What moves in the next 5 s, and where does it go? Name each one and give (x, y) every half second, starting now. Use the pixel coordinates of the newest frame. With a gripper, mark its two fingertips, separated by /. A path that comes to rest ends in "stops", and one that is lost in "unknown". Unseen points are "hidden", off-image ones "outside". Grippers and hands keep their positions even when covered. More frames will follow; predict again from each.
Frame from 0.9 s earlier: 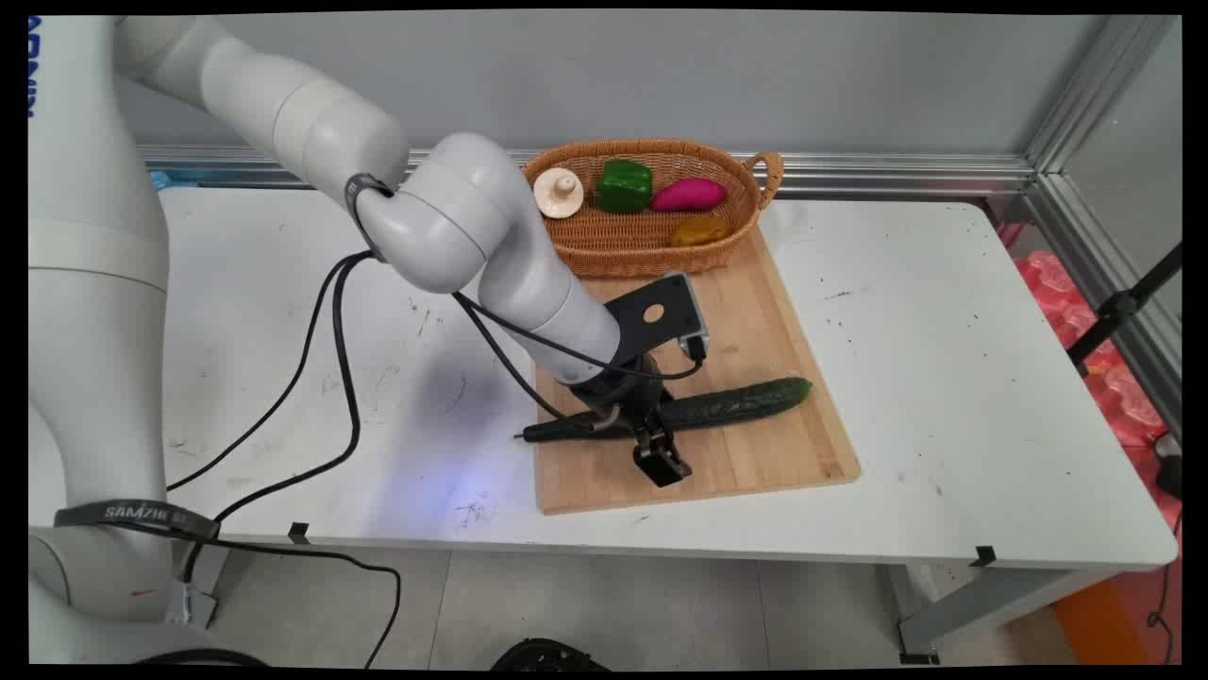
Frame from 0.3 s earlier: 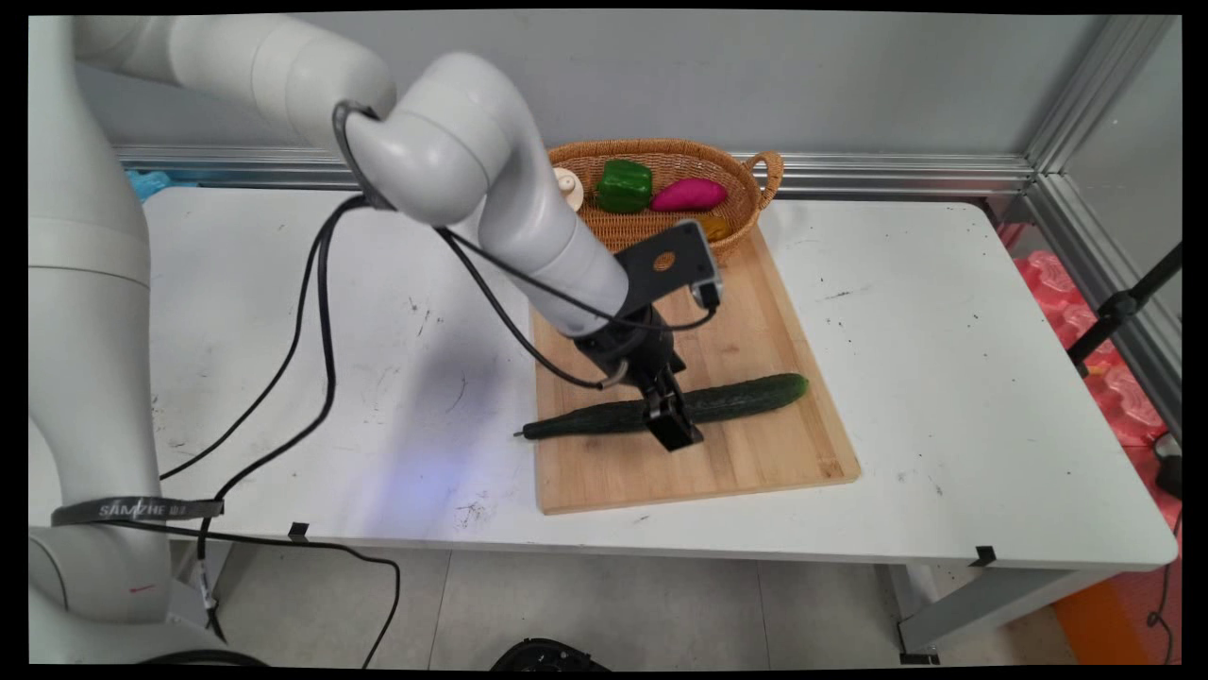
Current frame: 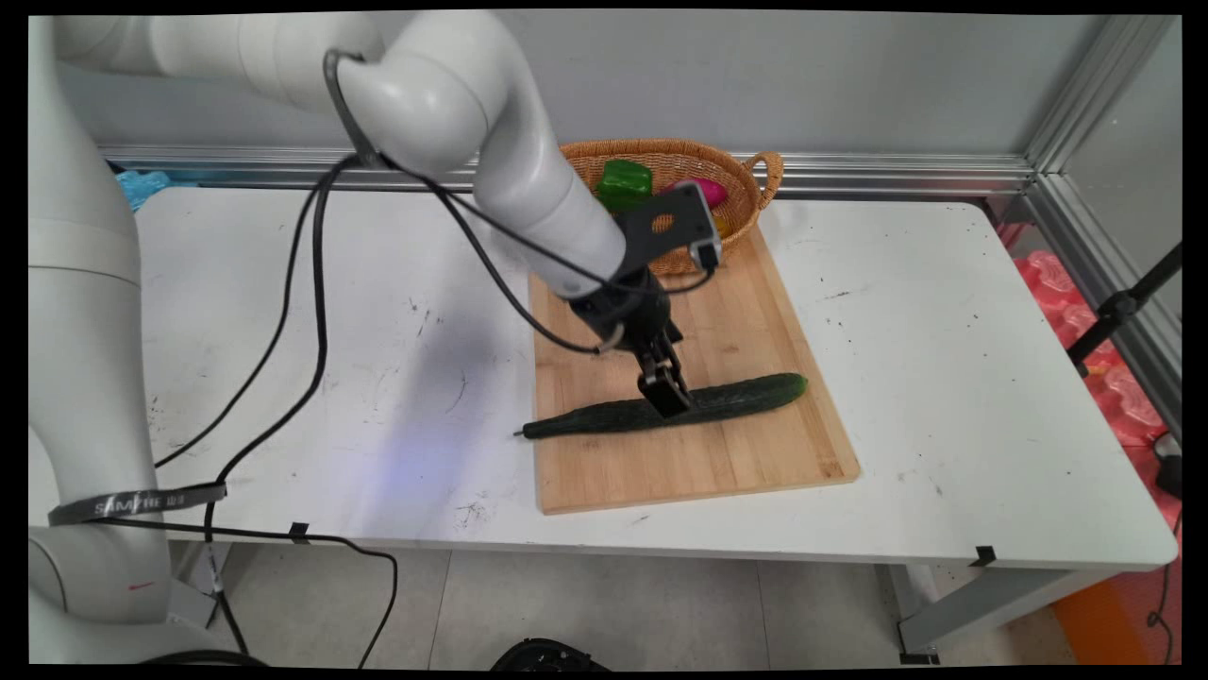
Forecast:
yellow potato: (700, 232) (700, 232) (700, 232) (700, 232) (700, 232) (700, 232) (700, 232) (701, 229) (707, 220) (720, 215) (731, 260)
black robot gripper: (674, 412)/(661, 351) (650, 339)/(639, 289) (648, 271)/(638, 229) (669, 236)/(658, 197) (690, 229)/(678, 195) (700, 236)/(688, 202) (706, 242)/(694, 210) (708, 239)/(698, 215) (715, 229)/(705, 207) (727, 225)/(717, 203) (738, 271)/(727, 247)

